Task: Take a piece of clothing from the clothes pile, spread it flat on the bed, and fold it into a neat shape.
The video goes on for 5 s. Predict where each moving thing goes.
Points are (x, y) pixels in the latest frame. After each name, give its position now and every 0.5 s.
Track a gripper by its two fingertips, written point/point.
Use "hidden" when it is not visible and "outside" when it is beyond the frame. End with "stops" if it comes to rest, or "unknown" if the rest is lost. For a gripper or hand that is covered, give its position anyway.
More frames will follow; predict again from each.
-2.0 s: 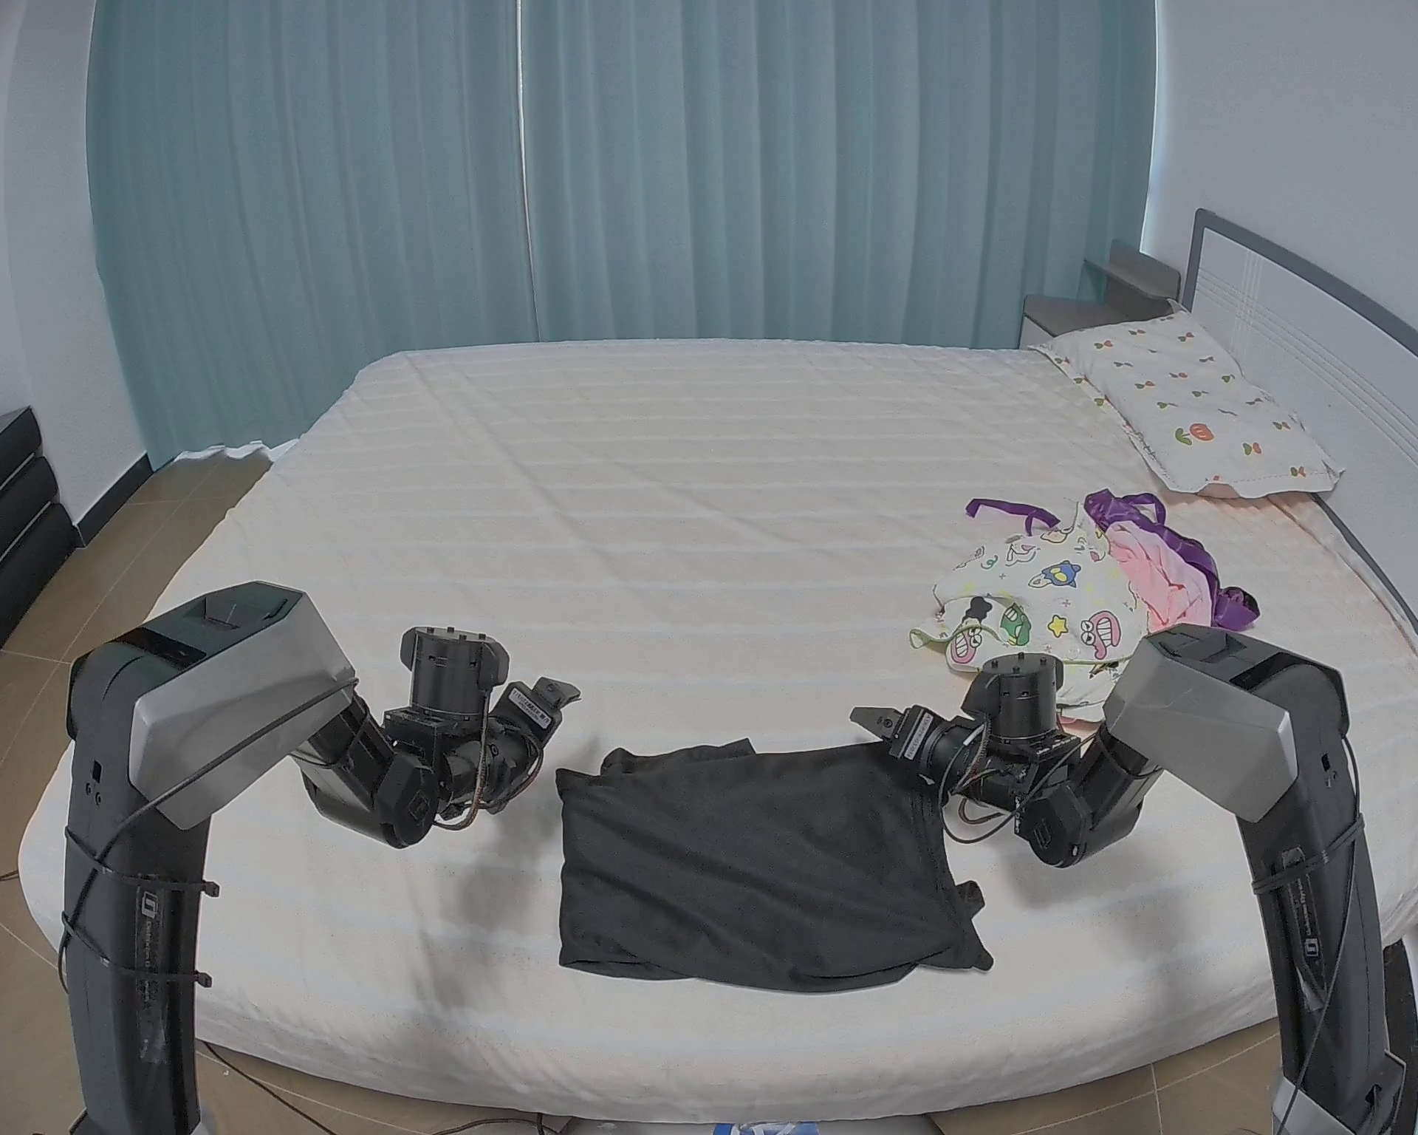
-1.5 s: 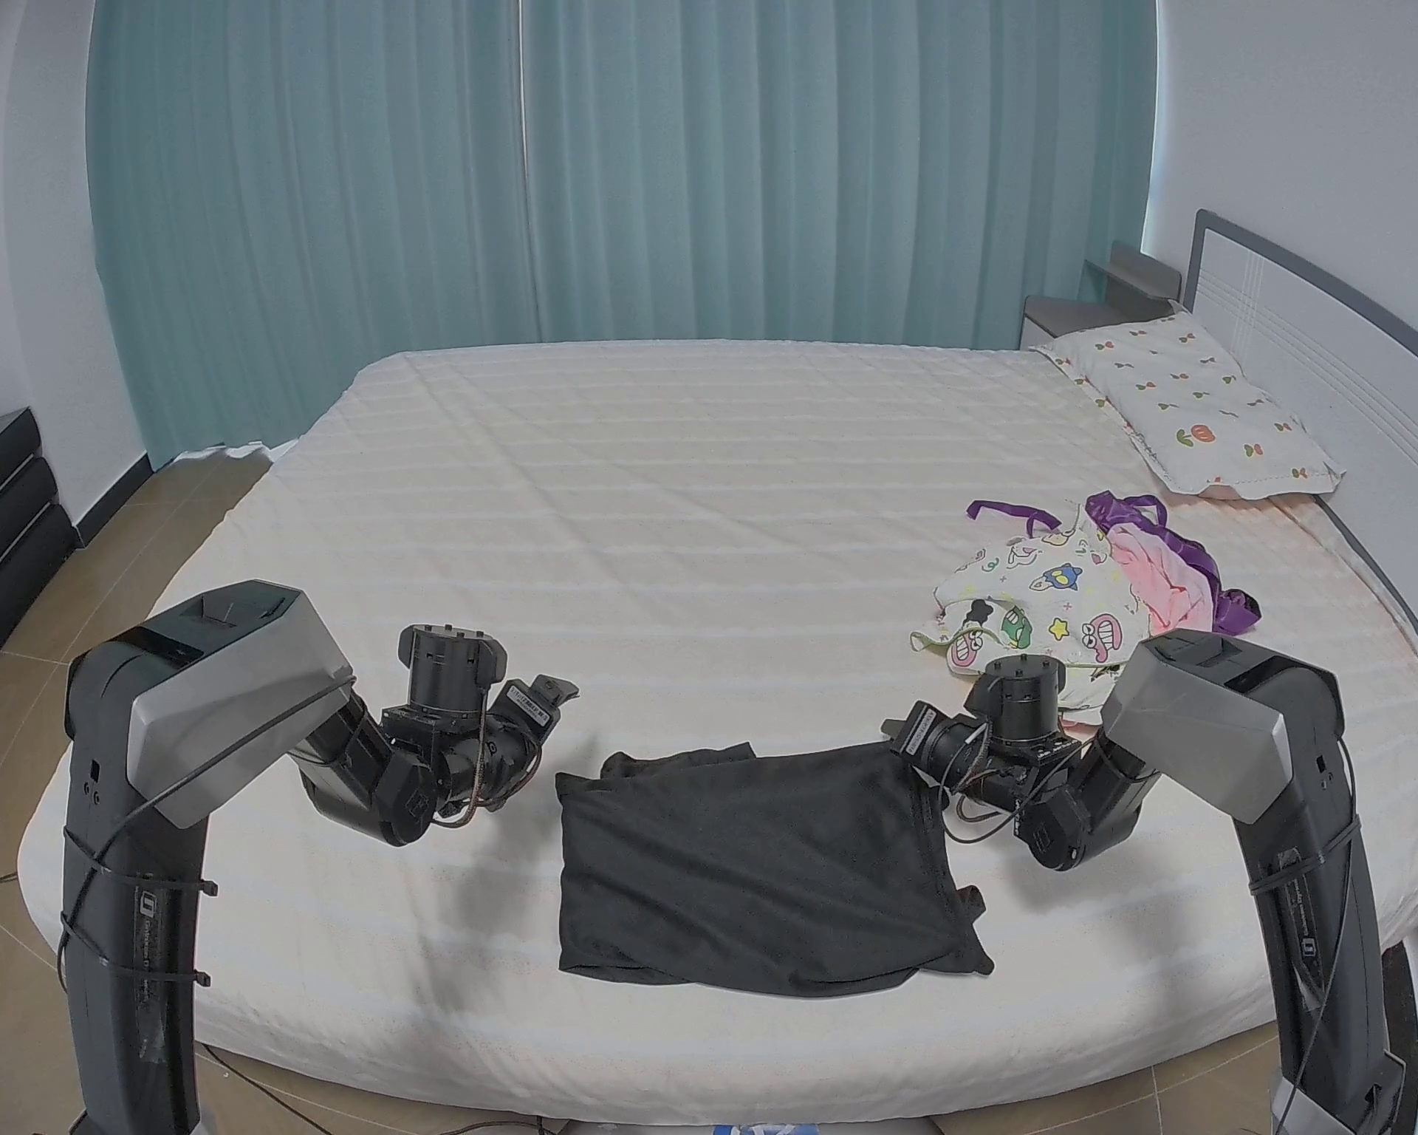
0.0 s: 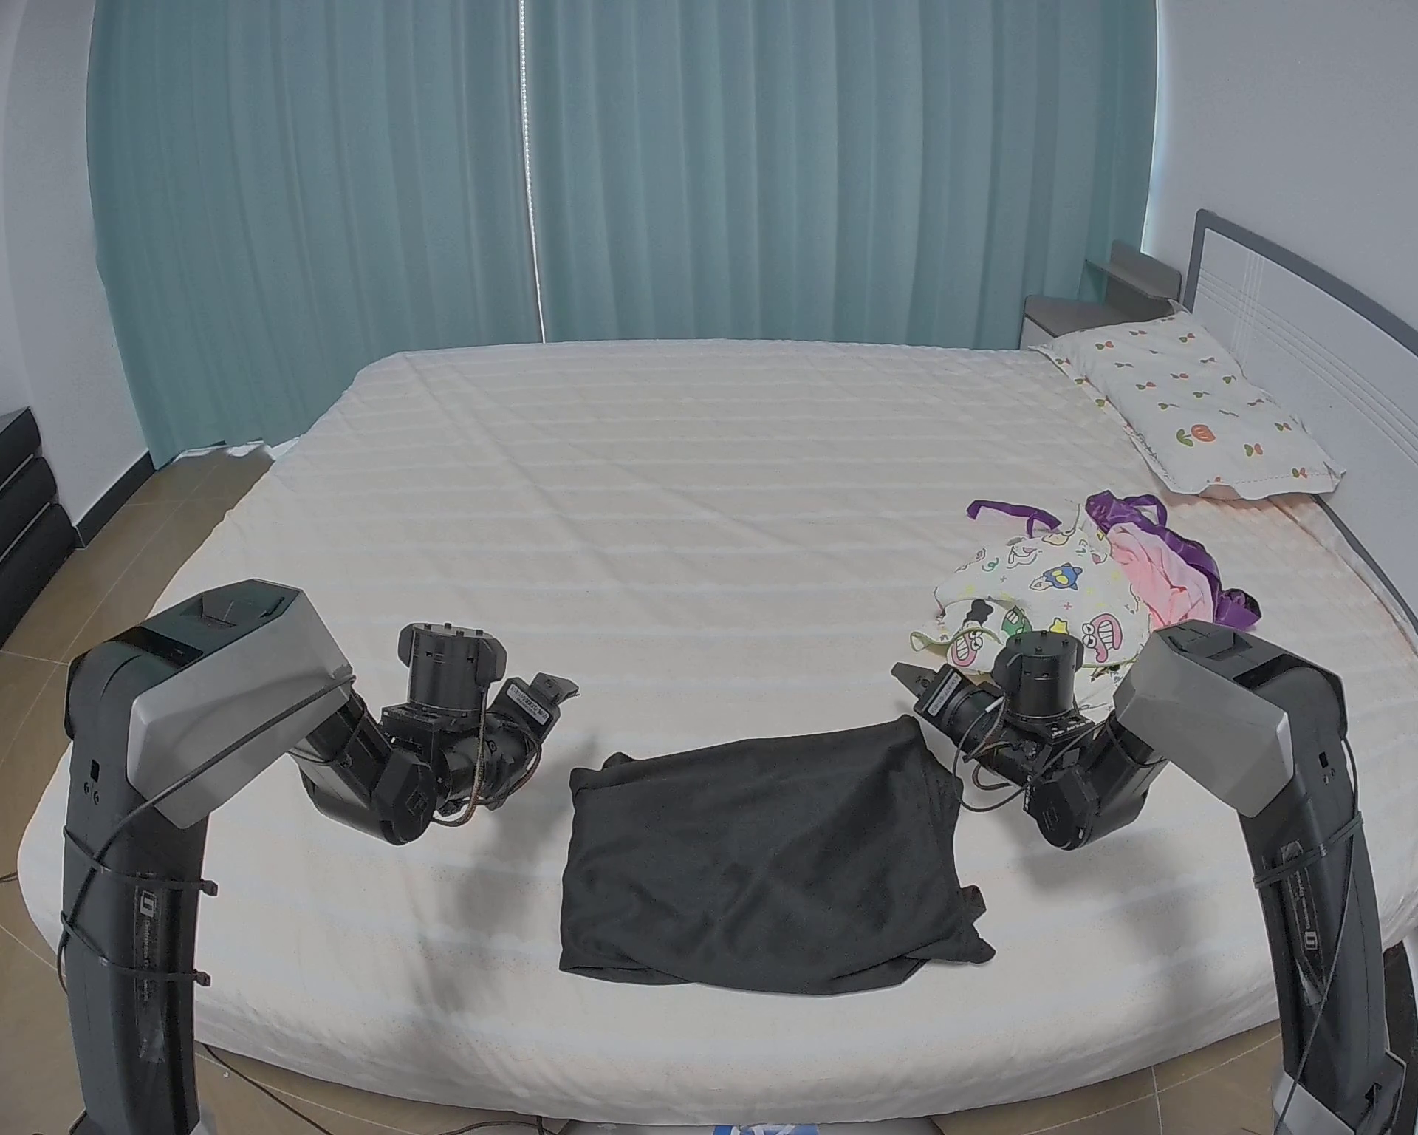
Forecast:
black garment: (769, 862) (769, 862) (769, 862) (769, 862) (769, 862) (769, 862) (767, 849) (767, 828) stops
robot's right gripper: (901, 662)/(949, 703) (919, 751)/(980, 781) (870, 794)/(936, 814) (833, 824)/(903, 834) (840, 835)/(890, 836) (864, 822)/(869, 823) (879, 820)/(884, 821) (877, 793)/(882, 794) (883, 785)/(888, 786) stops

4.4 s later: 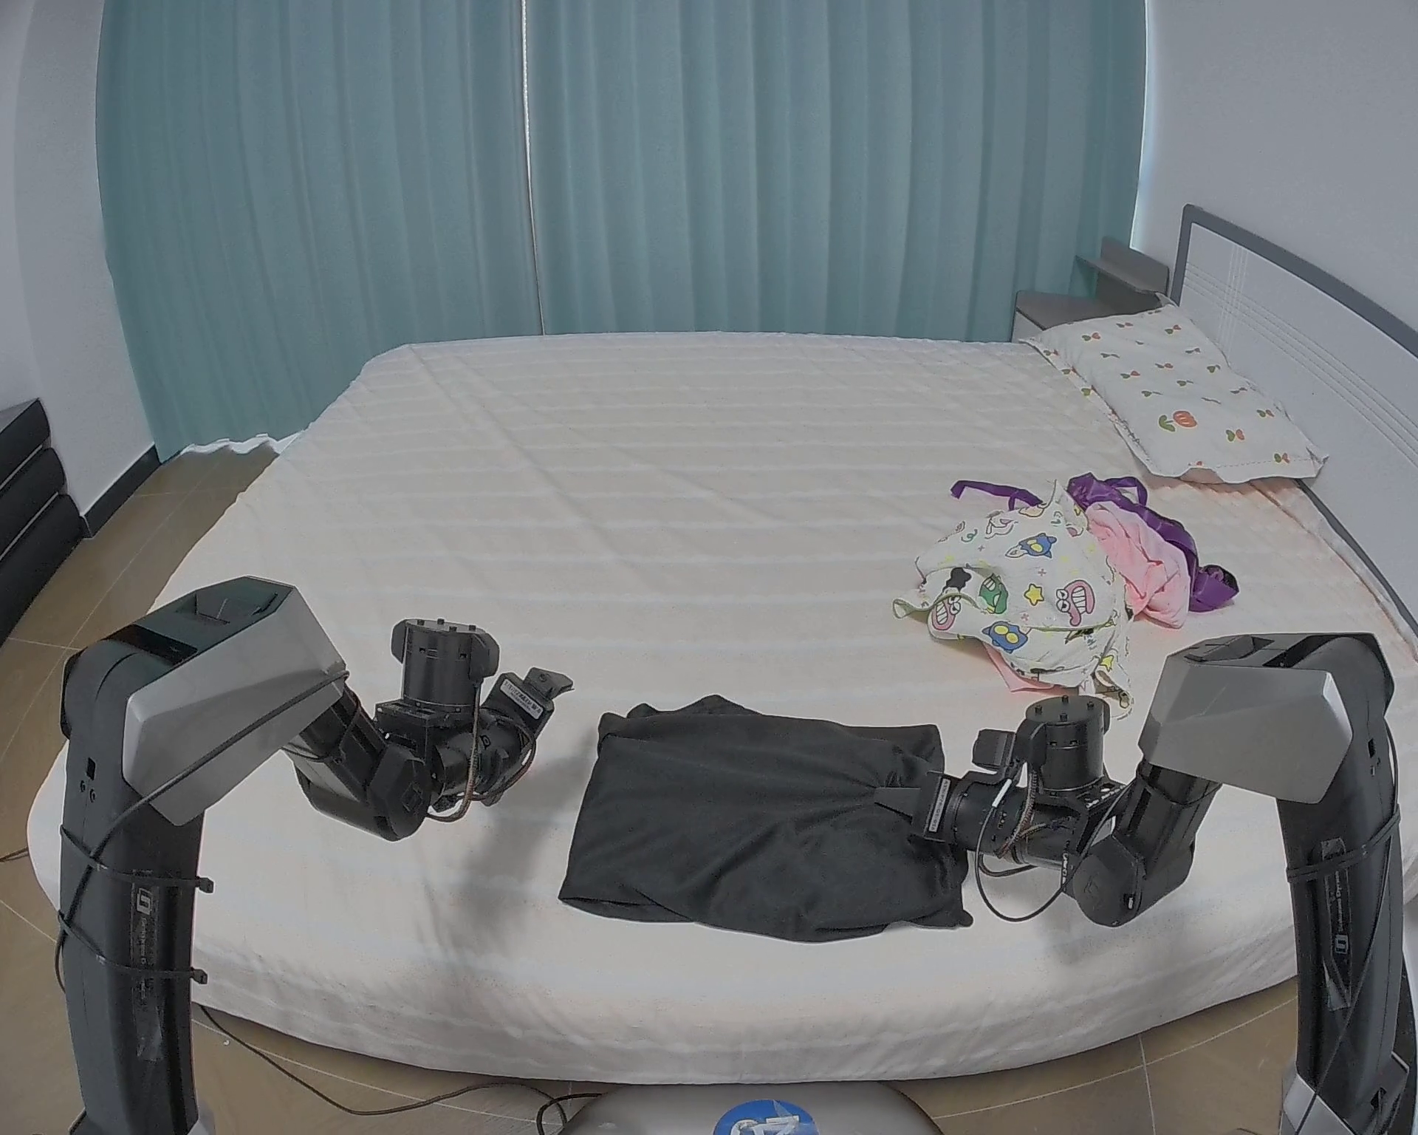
black garment: (762, 822) (762, 826) (762, 829) (762, 829) (762, 829) (760, 829) (756, 829) (752, 829) (738, 829) (723, 830) (709, 833)
robot's left gripper: (519, 761)/(567, 685) (519, 761)/(567, 684) (520, 763)/(569, 687) (545, 801)/(614, 745) (585, 803)/(668, 764) (609, 808)/(666, 782) (599, 797)/(604, 795) (586, 786)/(591, 783) (568, 788)/(573, 785) (543, 798)/(548, 794) (530, 807)/(535, 803)
robot's right gripper: (885, 785)/(890, 786) (885, 780)/(889, 781) (859, 774)/(912, 789) (916, 744)/(974, 768) (925, 751)/(984, 775) (920, 756)/(979, 779) stops

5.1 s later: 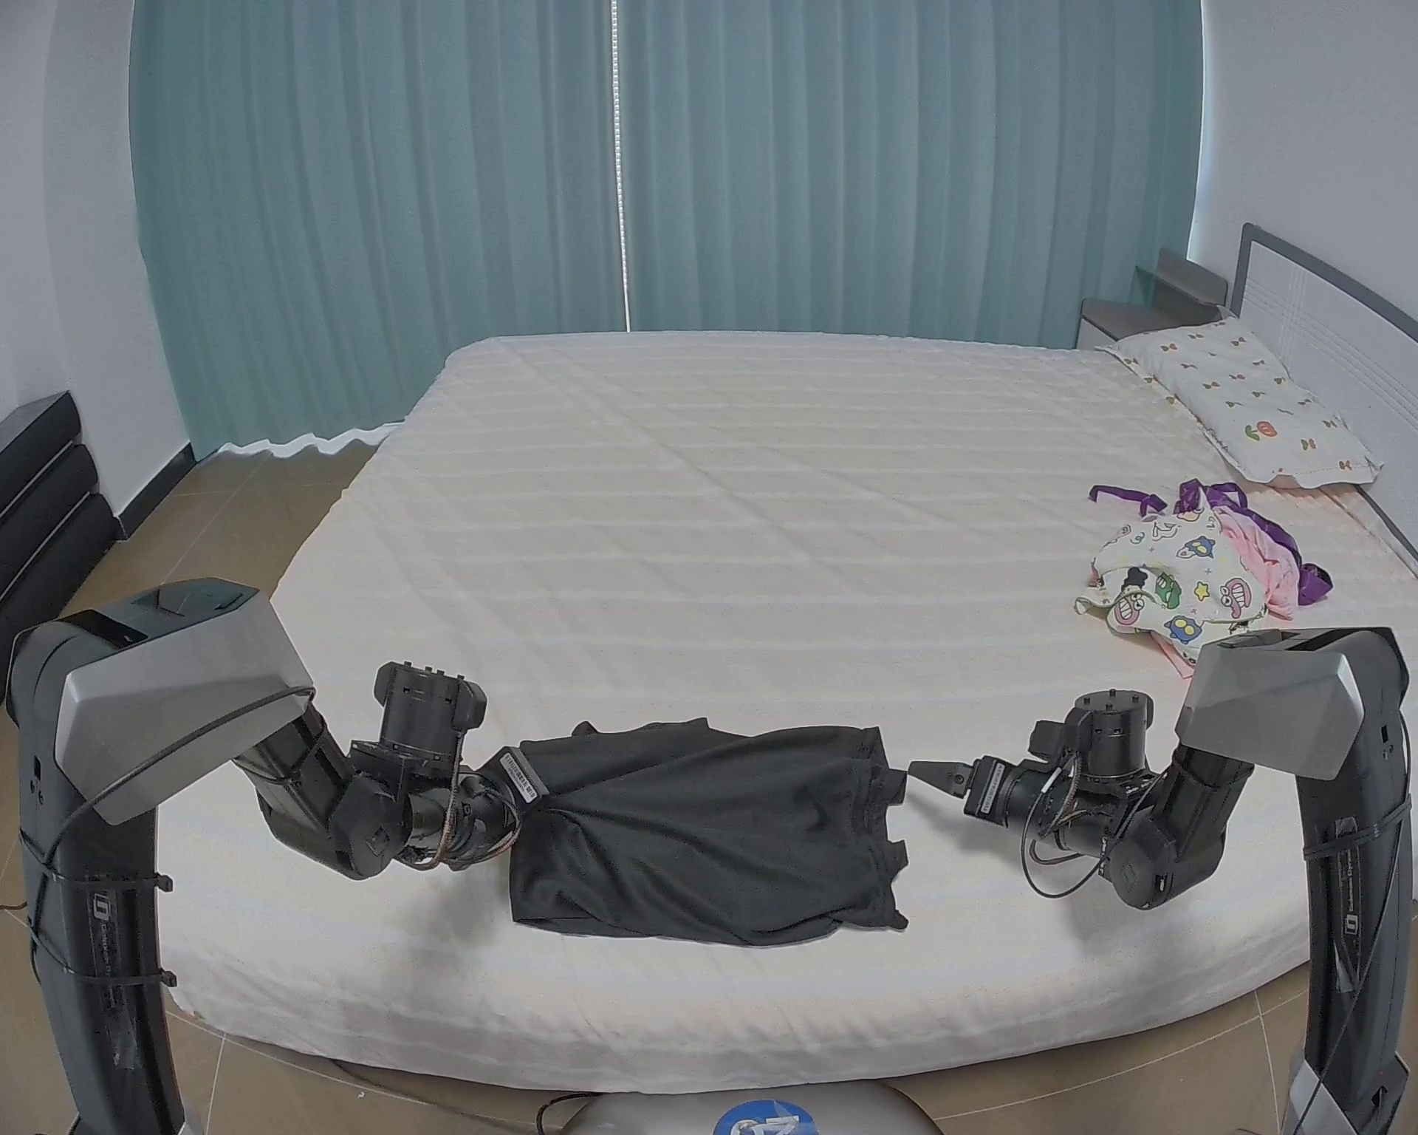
robot's left gripper: (531, 807)/(536, 803) (479, 817)/(552, 754) (471, 748)/(544, 692) (511, 747)/(566, 710) (535, 724)/(540, 720) (525, 709)/(530, 706) (497, 736)/(561, 685) (484, 801)/(553, 743) (483, 836)/(552, 775) (480, 852)/(549, 791) (480, 866)/(549, 805)
robot's right gripper: (916, 760)/(976, 783) (880, 775)/(944, 795) (842, 810)/(912, 824) (828, 837)/(899, 847) (858, 852)/(870, 853) (873, 861)/(877, 861) (833, 833)/(903, 843) (844, 713)/(905, 746) (834, 705)/(891, 741) (865, 707)/(868, 709) (881, 682)/(883, 684)

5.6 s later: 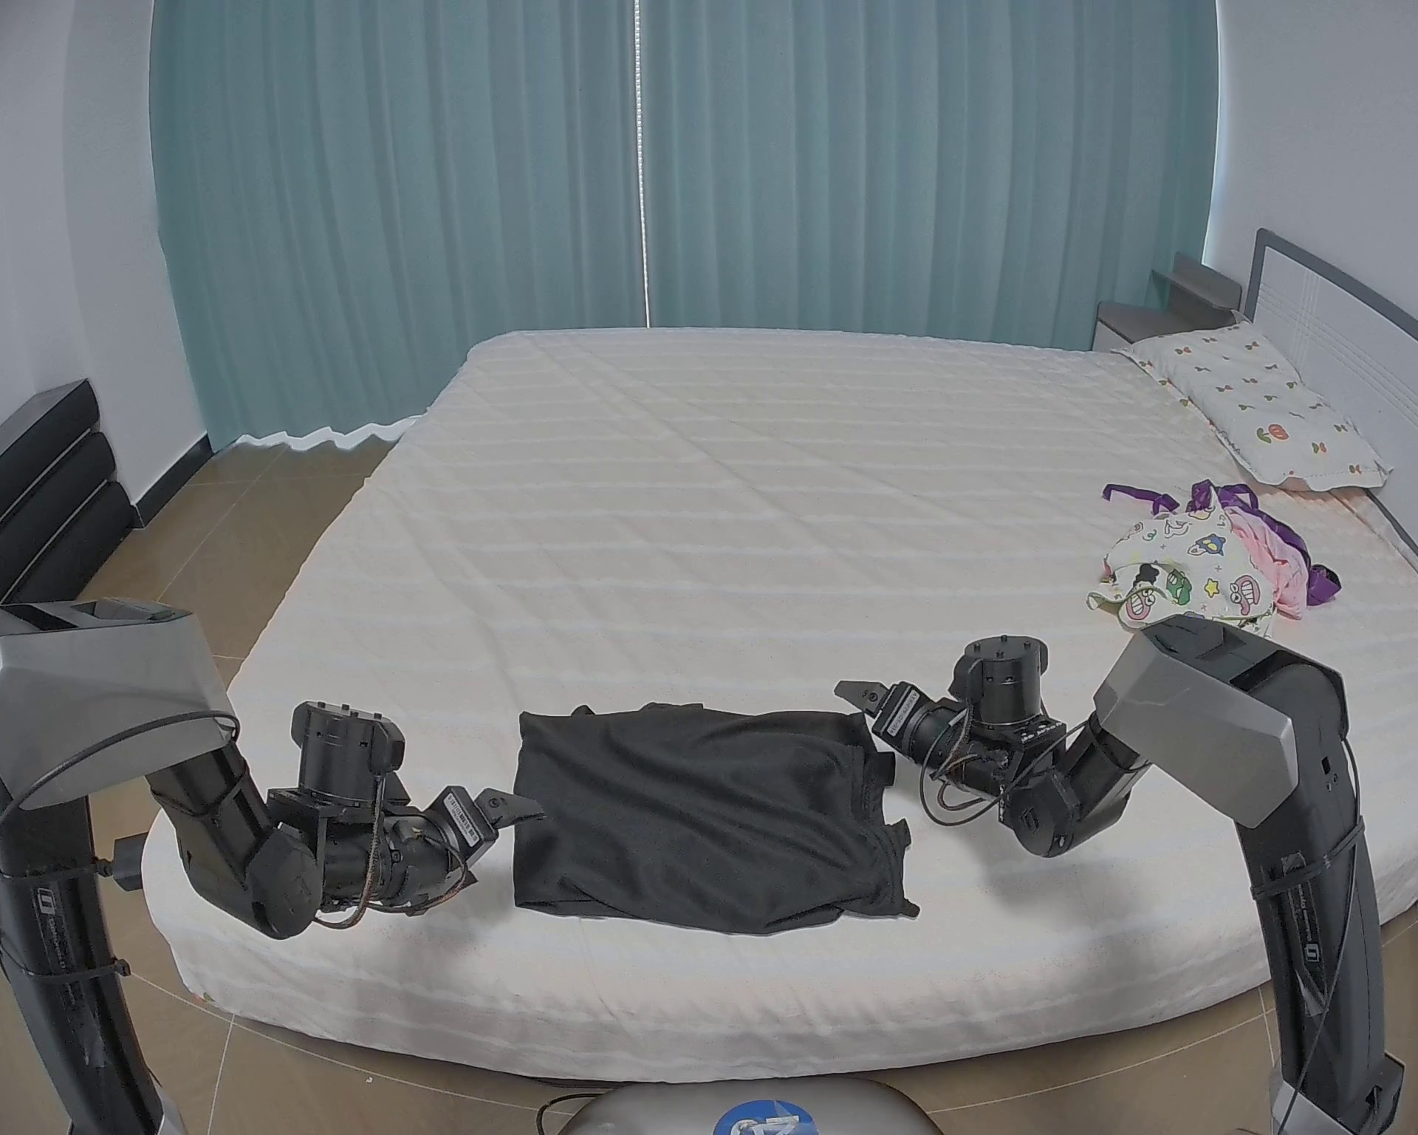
robot's left gripper: (475, 875)/(540, 810) (476, 873)/(538, 806) (475, 872)/(538, 805) (476, 877)/(539, 811) (478, 879)/(541, 814) (478, 881)/(542, 816) (476, 867)/(539, 800) (410, 761)/(479, 687) (240, 719)/(315, 647) (86, 810)/(145, 772) (32, 884)/(96, 889)
robot's right gripper: (846, 683)/(906, 728) (840, 677)/(898, 720) (839, 698)/(853, 708) (865, 675)/(868, 677) (875, 654)/(878, 656) (877, 649)/(881, 651) (877, 621)/(936, 668) (967, 552)/(1032, 611) (1150, 565)/(1216, 618) (1282, 821)/(1343, 805) (1317, 968)/(1391, 924)

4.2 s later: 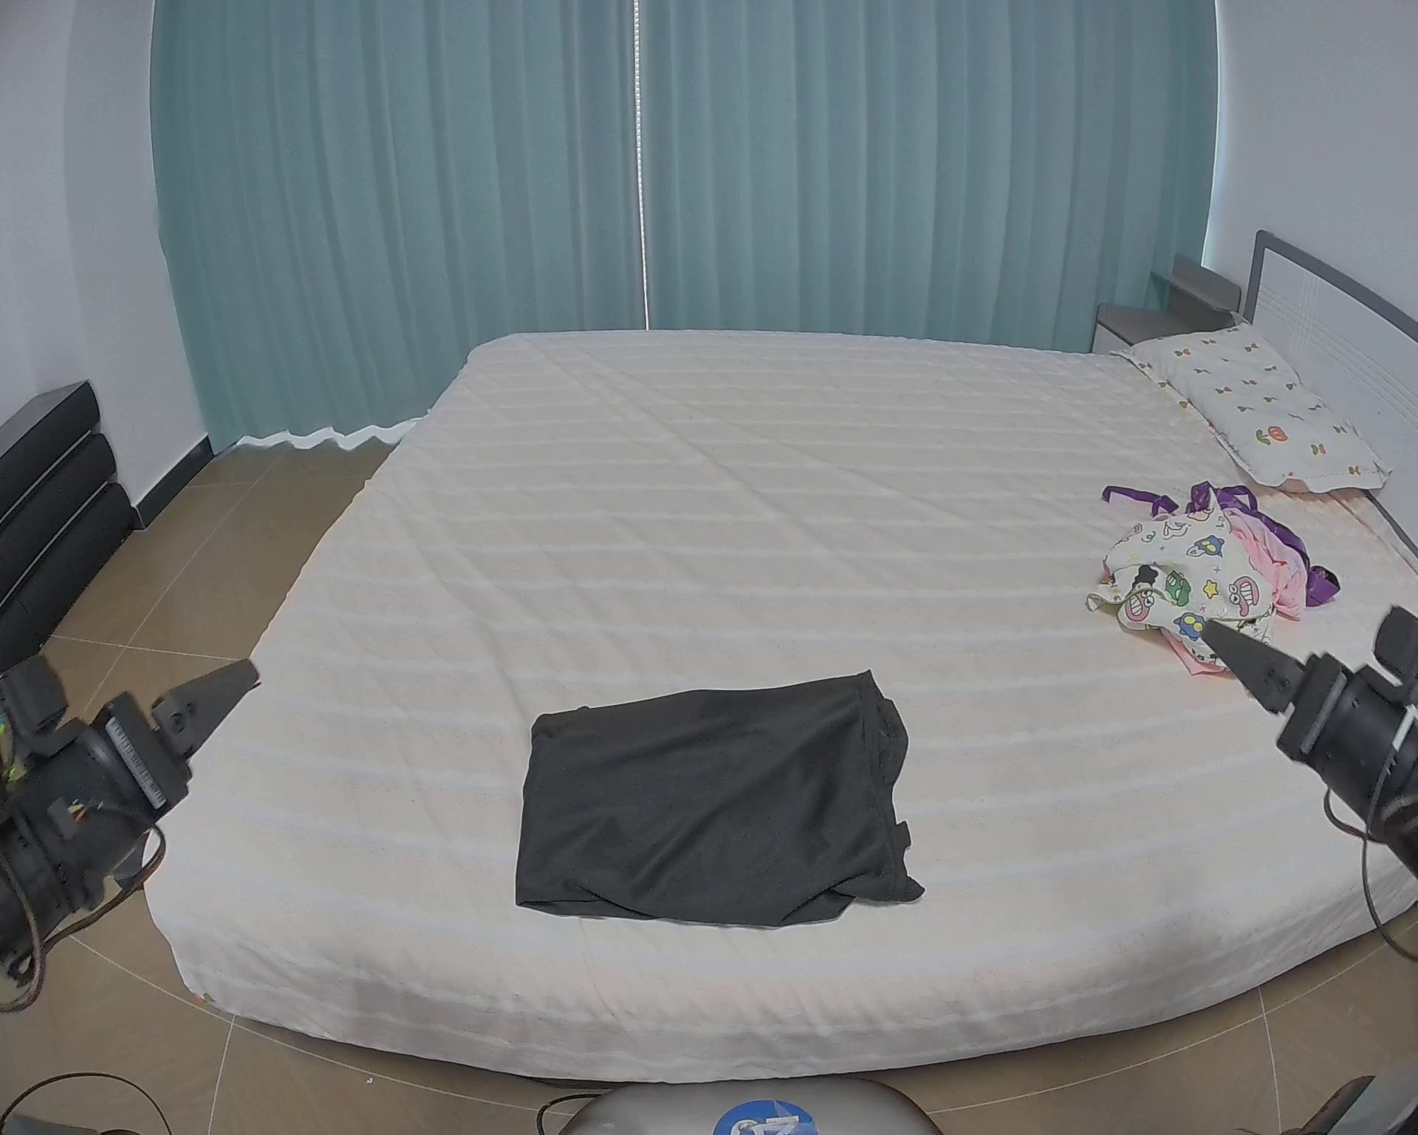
robot's left gripper: (164, 744)/(235, 682) (54, 838)/(113, 821) (23, 905)/(96, 924) (46, 934)/(138, 970) (67, 946)/(169, 1000) stops
robot's right gripper: (1230, 645)/(1288, 676) (1293, 912)/(1361, 877) (1331, 964)/(1404, 922) (1327, 973)/(1401, 921) (1320, 974)/(1395, 912) (1336, 953)/(1410, 894) (1324, 965)/(1401, 911) stops

